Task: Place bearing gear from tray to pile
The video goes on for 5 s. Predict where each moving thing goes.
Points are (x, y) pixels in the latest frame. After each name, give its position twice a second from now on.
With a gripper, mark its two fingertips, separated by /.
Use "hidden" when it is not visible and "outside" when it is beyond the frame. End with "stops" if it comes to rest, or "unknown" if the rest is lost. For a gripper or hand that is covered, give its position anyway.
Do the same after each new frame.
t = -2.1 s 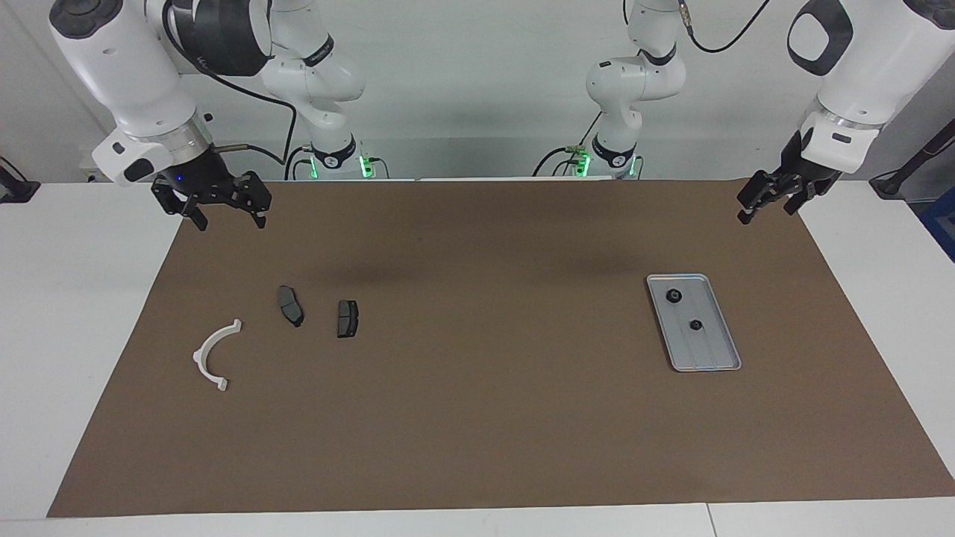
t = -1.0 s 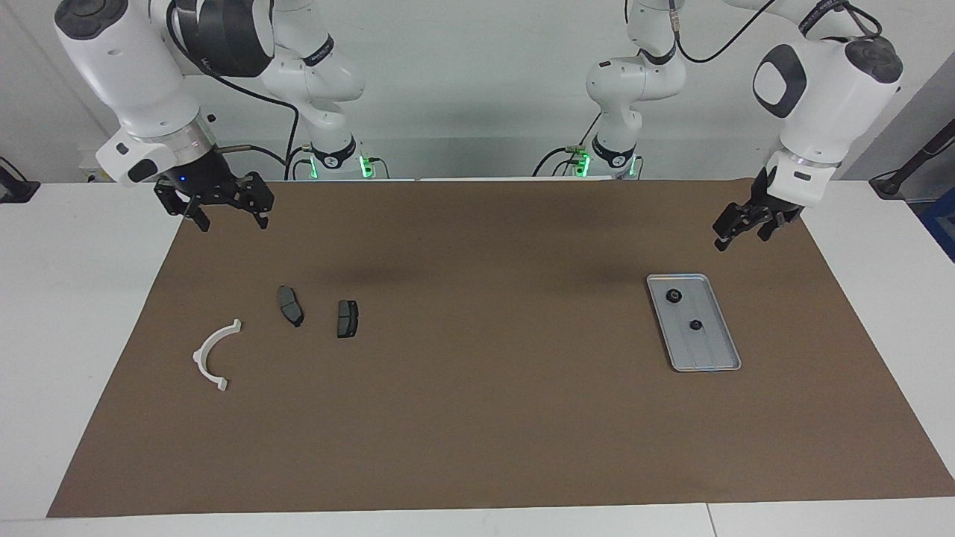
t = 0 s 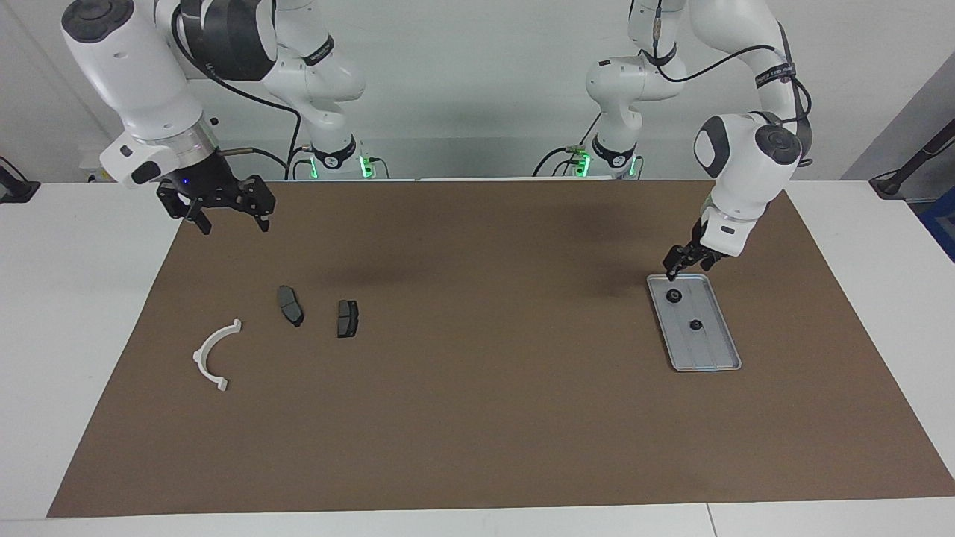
larger black bearing gear: (673, 295) (673, 295) (673, 295) (673, 295) (673, 295) (673, 295) (675, 295) (631, 303) (541, 322) (520, 333) (521, 334)
robot's left gripper: (672, 278)/(704, 268) (675, 287)/(696, 280) (670, 299)/(690, 292) (668, 301)/(689, 294) (668, 301)/(688, 294) (668, 302)/(684, 297) (674, 302)/(686, 298) (642, 304)/(655, 298) (533, 322)/(546, 314) (522, 343)/(535, 336) (520, 340)/(532, 333)
robot's right gripper: (209, 230)/(263, 228) (208, 232)/(262, 229) (208, 232)/(263, 229) (205, 235)/(259, 230) (206, 235)/(260, 230) (202, 235)/(256, 230) (200, 235)/(254, 230) (200, 237)/(254, 232) (198, 238)/(253, 232) (197, 238)/(251, 233) (199, 252)/(253, 247)

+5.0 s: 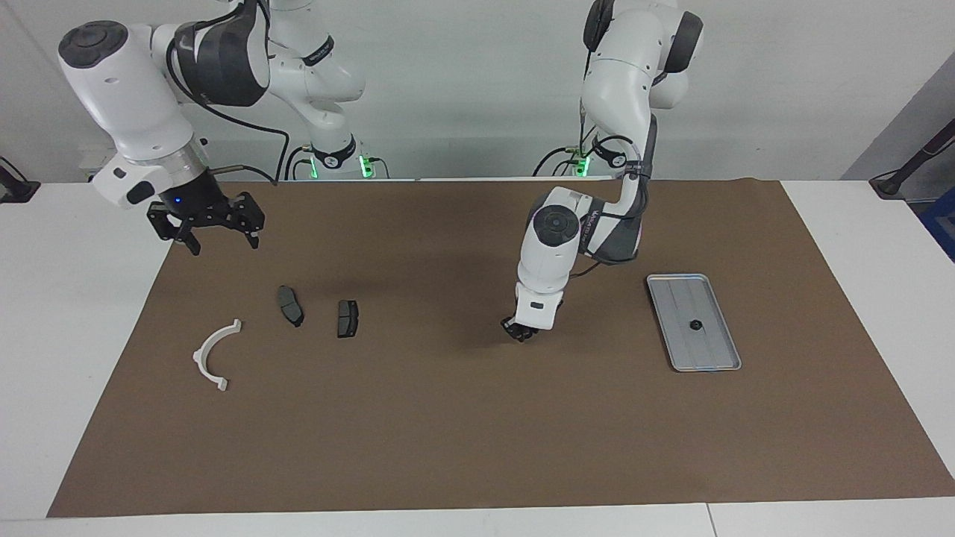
robot's left gripper: (520, 340)/(532, 333) (521, 339)/(533, 332) (522, 339)/(534, 332) (519, 341)/(537, 330) (555, 331)/(587, 310) (642, 306)/(676, 294) (690, 312)/(716, 307) (690, 321)/(708, 318) (689, 327)/(715, 322) (687, 330)/(710, 325) (692, 329)/(701, 328)
robot's right gripper: (199, 250)/(253, 245) (197, 283)/(251, 277) (196, 294)/(249, 287) (195, 294)/(249, 288) (226, 305)/(280, 299) (353, 314)/(405, 312) (464, 277)/(512, 275) (500, 288)/(543, 283) (497, 302)/(539, 298) (493, 313)/(534, 306) (504, 326)/(544, 318)

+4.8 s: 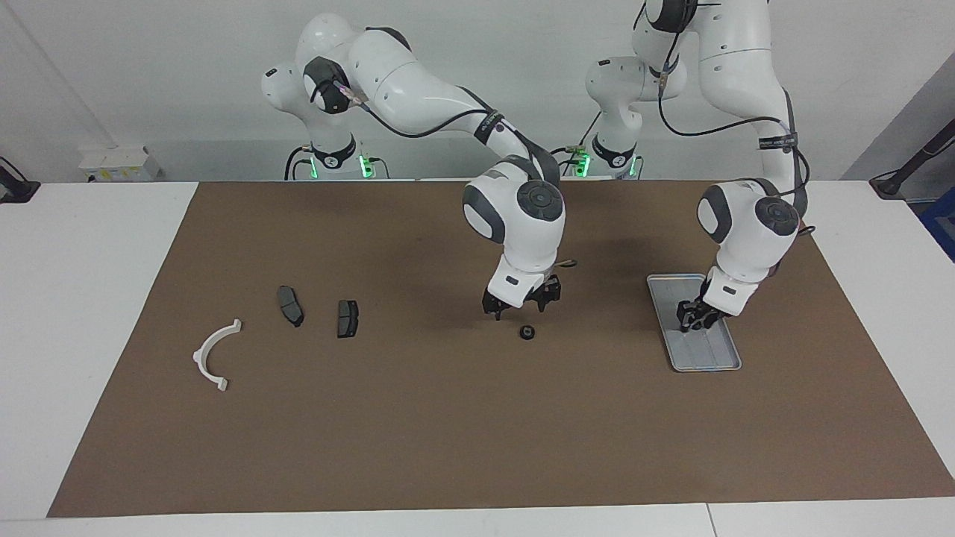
larger black bearing gear: (527, 333) (527, 333) (527, 333) (527, 333) (527, 333) (527, 333) (526, 333) (521, 336) (427, 351) (330, 365) (261, 365)
smaller black bearing gear: (695, 324) (695, 324) (697, 323) (701, 318) (707, 301) (714, 278) (715, 273) (706, 274) (624, 297) (542, 320) (510, 346)
robot's left gripper: (688, 330)/(706, 326) (692, 329)/(701, 328) (697, 327)/(706, 325) (704, 318)/(713, 316) (708, 300)/(718, 297) (715, 278)/(724, 275) (717, 275)/(727, 272) (707, 277)/(716, 273) (664, 287)/(673, 283) (546, 321)/(554, 317) (508, 350)/(517, 345)
robot's right gripper: (500, 321)/(540, 313) (507, 331)/(547, 323) (512, 339)/(551, 330) (512, 338)/(551, 330) (512, 338)/(551, 330) (511, 340)/(550, 332) (523, 338)/(541, 334) (517, 341)/(531, 338) (458, 354)/(474, 350) (319, 372)/(337, 365) (252, 374)/(270, 367)

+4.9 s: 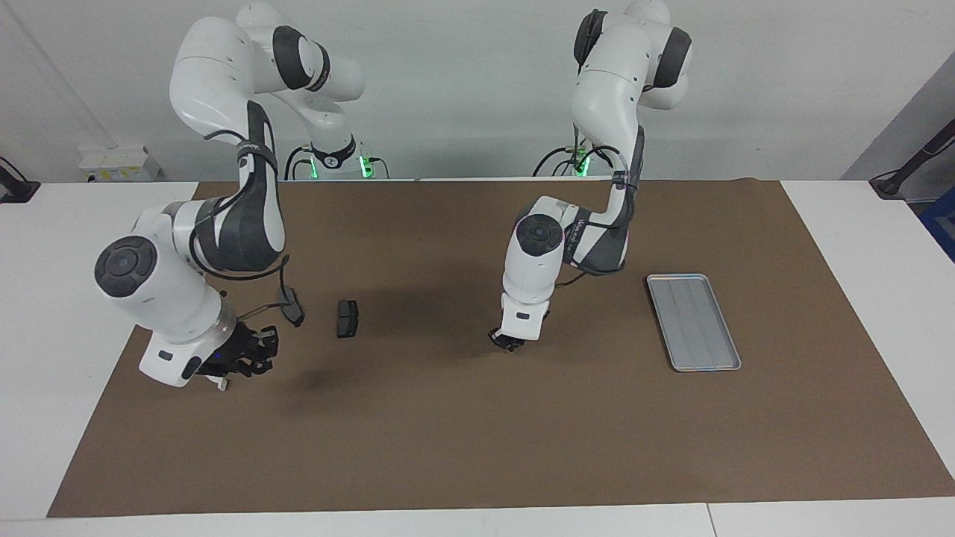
robot's left gripper: (510, 349)/(518, 344) (507, 351)/(516, 346) (506, 351)/(514, 345) (505, 350)/(513, 344) (517, 361)/(547, 338) (659, 315)/(691, 289) (751, 235)/(790, 217) (748, 232)/(790, 220) (744, 227)/(786, 215) stops
robot's right gripper: (250, 372)/(267, 366) (259, 370)/(275, 363) (261, 368)/(277, 361) (267, 370)/(282, 363) (257, 371)/(292, 357) (250, 376)/(296, 358) (310, 357)/(359, 342) (420, 335)/(467, 327) (488, 320)/(531, 312) (498, 330)/(540, 321) (489, 341)/(530, 333)

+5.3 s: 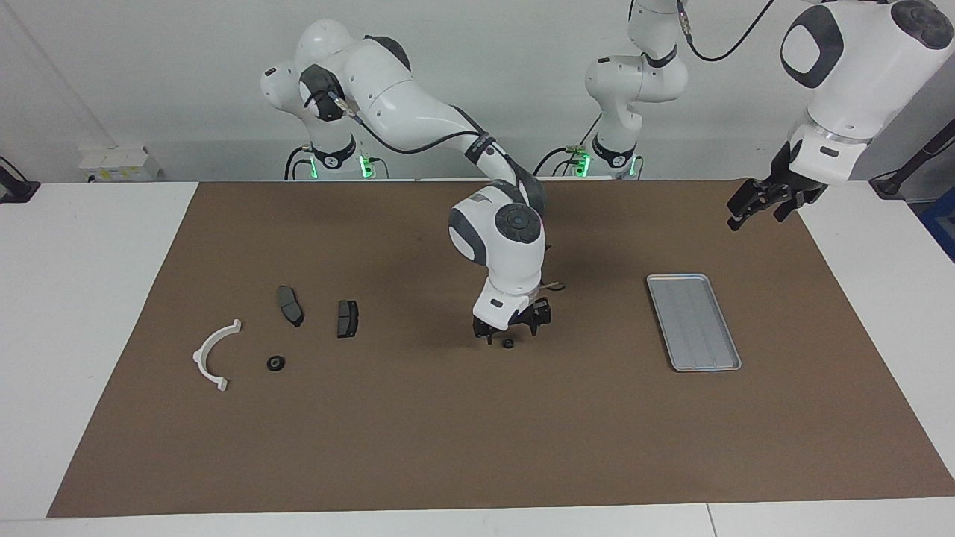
smaller black bearing gear: (509, 343) (509, 343) (507, 343) (489, 345) (342, 368) (305, 367) (312, 361) stops
robot's right gripper: (491, 343)/(531, 335) (490, 345)/(527, 338) (504, 344)/(514, 342) (483, 346)/(494, 344) (340, 367)/(352, 364) (299, 367)/(311, 363) (306, 362)/(317, 359) (306, 364)/(317, 361) (310, 360)/(321, 357) (304, 360)/(330, 352) (288, 368)/(334, 355)

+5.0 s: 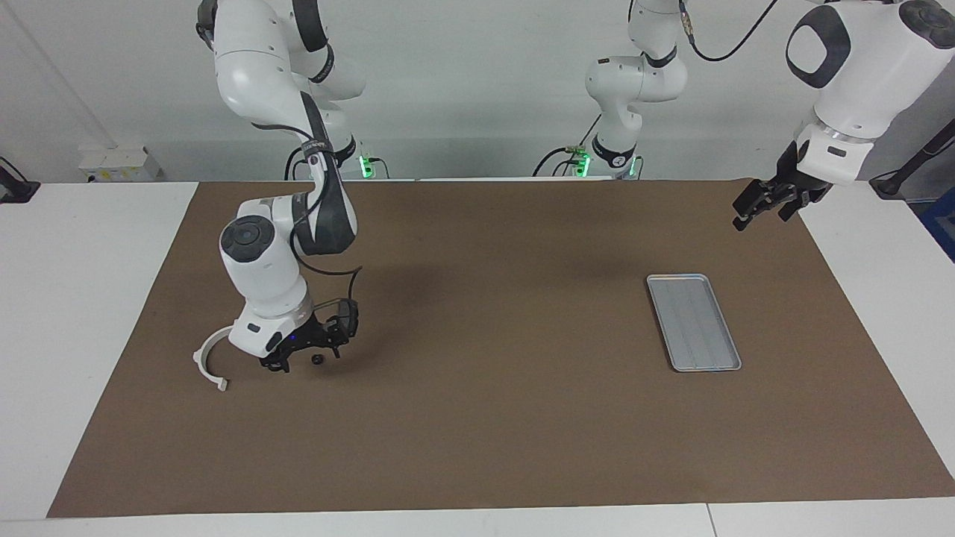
robot's right gripper: (288, 368)/(334, 355) (274, 337)/(325, 325) (239, 261)/(296, 254) (235, 235)/(290, 233) (232, 232)/(287, 230) (233, 231)/(287, 228) (228, 229)/(281, 227) (225, 214)/(278, 213) (229, 204)/(281, 203) stops

